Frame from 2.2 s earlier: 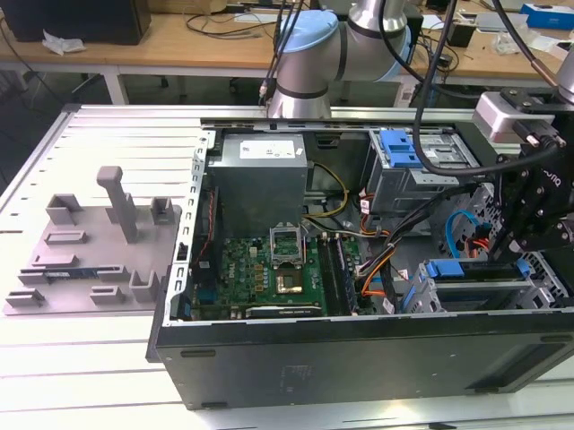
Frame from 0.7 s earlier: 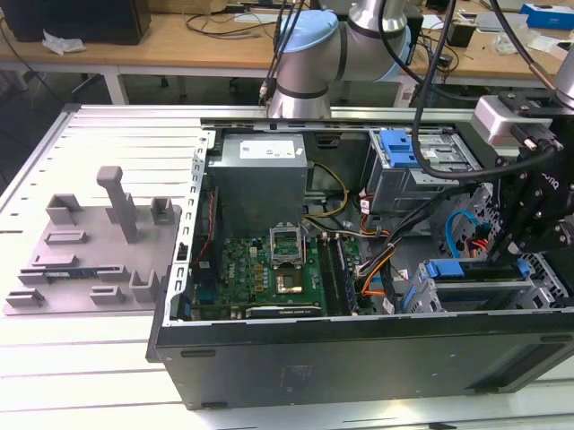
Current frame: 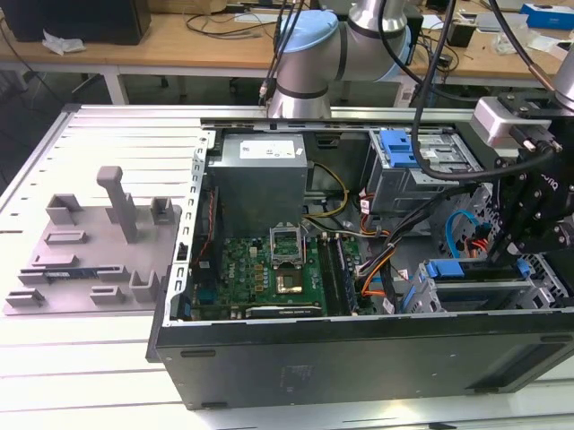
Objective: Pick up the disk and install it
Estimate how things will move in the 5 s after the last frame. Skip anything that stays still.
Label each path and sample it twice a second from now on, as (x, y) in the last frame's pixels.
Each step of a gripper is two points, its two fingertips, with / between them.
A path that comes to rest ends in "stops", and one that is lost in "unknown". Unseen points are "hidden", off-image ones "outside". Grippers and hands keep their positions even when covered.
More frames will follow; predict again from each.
gripper: (499, 257)/(502, 262) (499, 258)/(501, 262) (498, 259)/(501, 264) (497, 261)/(500, 266) (500, 253)/(506, 263) (507, 243)/(514, 253) (514, 233)/(522, 243) (514, 233)/(522, 243) (514, 233)/(522, 243) (514, 232)/(522, 243) (512, 226)/(520, 236)

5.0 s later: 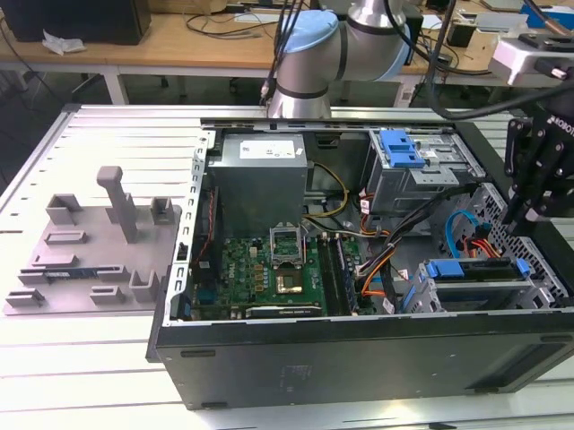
gripper: (512, 226)/(520, 236) (507, 216)/(518, 230) (505, 216)/(516, 230) (501, 215)/(513, 228) (490, 216)/(501, 229) (487, 217)/(498, 231) (485, 220)/(495, 234) (483, 221)/(493, 235) stops

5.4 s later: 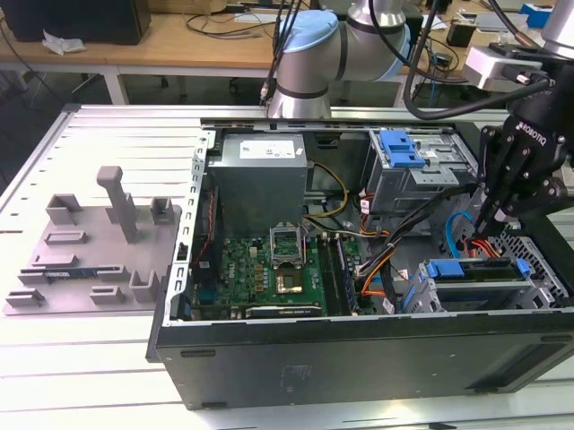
gripper: (482, 226)/(490, 237) (484, 230)/(487, 234) (484, 231)/(487, 235) (486, 236)/(489, 240) (489, 242)/(492, 246) (487, 244)/(489, 249) (487, 246)/(490, 250) (488, 248)/(490, 253) stops

